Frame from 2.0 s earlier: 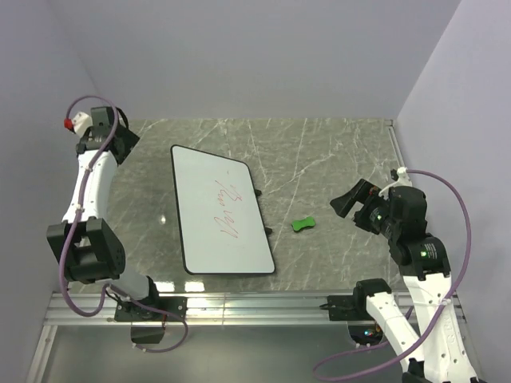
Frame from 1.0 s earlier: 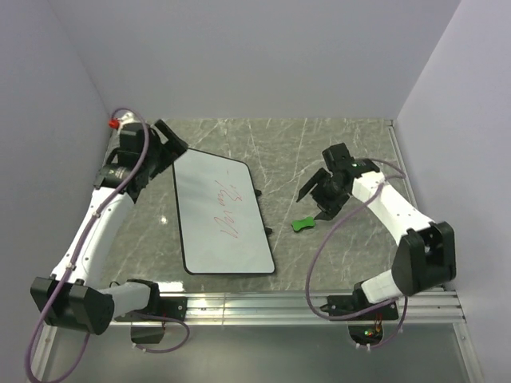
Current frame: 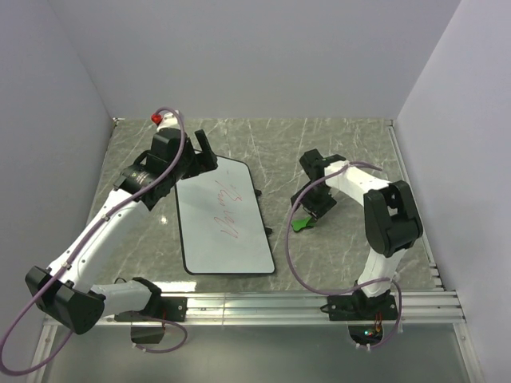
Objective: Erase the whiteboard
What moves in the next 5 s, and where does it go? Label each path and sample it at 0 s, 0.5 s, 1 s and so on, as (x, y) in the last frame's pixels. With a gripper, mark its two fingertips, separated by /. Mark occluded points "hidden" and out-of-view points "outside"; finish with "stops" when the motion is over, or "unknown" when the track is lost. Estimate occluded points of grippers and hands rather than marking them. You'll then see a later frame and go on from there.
green bone-shaped eraser: (303, 224) (302, 224) (303, 226) (303, 224) (305, 225) (306, 226) (304, 226) (304, 226) (305, 228) (303, 226) (289, 209)
robot's left gripper: (187, 164)/(214, 156) (190, 168)/(218, 160) (193, 168)/(221, 161) (197, 169)/(225, 164) (199, 170)/(227, 166) (198, 170)/(227, 166) (199, 170)/(227, 166) (199, 171)/(228, 166) (195, 173)/(223, 168) (168, 177)/(195, 166) (179, 190)/(193, 183)
robot's right gripper: (295, 213)/(308, 224) (297, 219)/(306, 227) (295, 218)/(309, 230) (296, 224)/(310, 235) (294, 216)/(307, 228) (296, 221)/(309, 233) (296, 222)/(308, 233) (301, 222)/(309, 230) (303, 226)/(309, 231) (304, 229)/(310, 233) (288, 203)/(293, 207)

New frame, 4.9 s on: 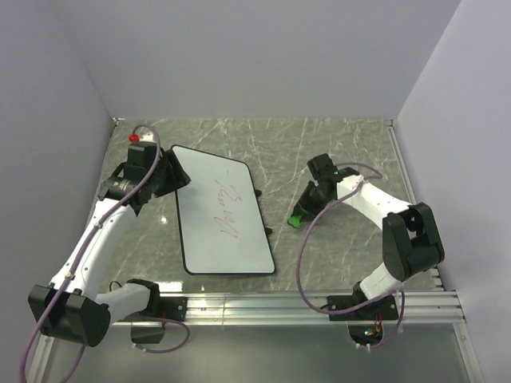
black-framed whiteboard: (220, 214) (223, 205) (225, 198) (226, 196) (228, 194) (231, 193) stops
green bone-shaped eraser: (297, 217) (269, 189) (238, 171) (229, 173) (251, 196) (241, 166) (245, 172) (262, 198) (243, 154) (240, 149) (247, 163)
robot's left gripper: (174, 184)/(189, 177) (201, 174)/(201, 174) (205, 166)/(205, 166) (207, 162)/(207, 162) (212, 160)/(212, 160) (217, 160)/(217, 160) (216, 162)/(217, 162) stops
robot's right gripper: (294, 216)/(300, 220) (272, 187)/(277, 191) (230, 170)/(234, 173) (224, 168)/(228, 172) (254, 205)/(259, 208) (233, 160)/(238, 163) (244, 177)/(249, 181) (259, 199)/(264, 202) (239, 153)/(243, 157) (235, 147)/(238, 151) (243, 164)/(247, 168)

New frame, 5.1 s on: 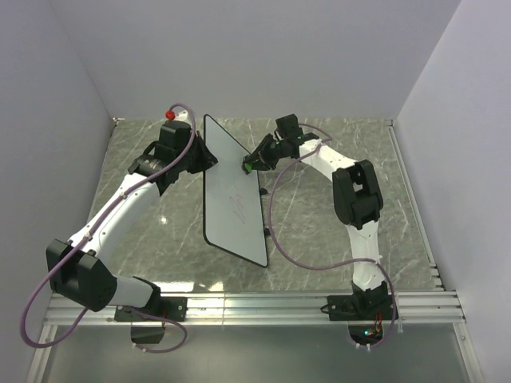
green bone-shaped eraser: (248, 165) (246, 158) (247, 165) (243, 177) (239, 189) (243, 205) (241, 215) (242, 226) (256, 244) (271, 232) (287, 209)
robot's left gripper: (218, 164)/(219, 164) (218, 164)/(218, 164) (219, 163)/(220, 163) (221, 162)/(221, 162) (222, 163)/(222, 163) (223, 166)/(224, 166) (227, 166)/(227, 166) (228, 167)/(228, 167) (234, 166)/(234, 166) (234, 166)/(234, 166) (237, 163)/(237, 163)
robot's right gripper: (243, 165)/(247, 169) (240, 156)/(244, 160) (247, 172)/(250, 177) (237, 187)/(242, 191) (234, 189)/(238, 192) (245, 218)/(249, 220) (227, 207)/(233, 209) (233, 222)/(239, 223) (255, 249)/(261, 250) (241, 214)/(247, 215) (280, 197)/(286, 200)

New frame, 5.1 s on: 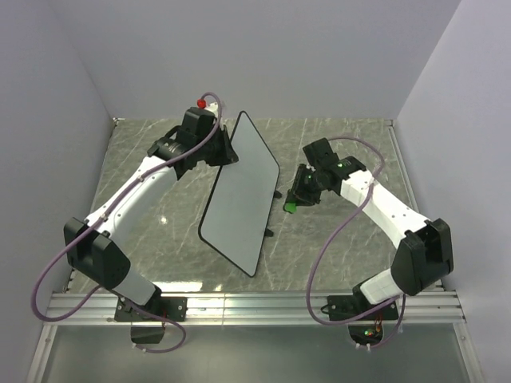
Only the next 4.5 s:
black-framed whiteboard: (241, 195) (238, 199) (240, 207) stops
green bone-shaped eraser: (291, 203) (305, 230) stops
robot's left gripper: (237, 162)/(238, 161) (223, 169)/(235, 168) (219, 182)/(236, 181) (216, 184)/(235, 182) (209, 182)/(229, 180) (202, 173)/(223, 170) (145, 163)/(172, 149) (142, 178)/(169, 163) (141, 169)/(170, 155) (145, 162)/(174, 150)
robot's right gripper: (288, 201)/(294, 203) (305, 232)/(311, 235) (299, 227)/(321, 235) (300, 205)/(323, 215) (303, 206)/(327, 216) (304, 204)/(329, 214) (309, 179)/(329, 185) (313, 194)/(332, 199) (314, 201)/(333, 203) (322, 209)/(340, 210)

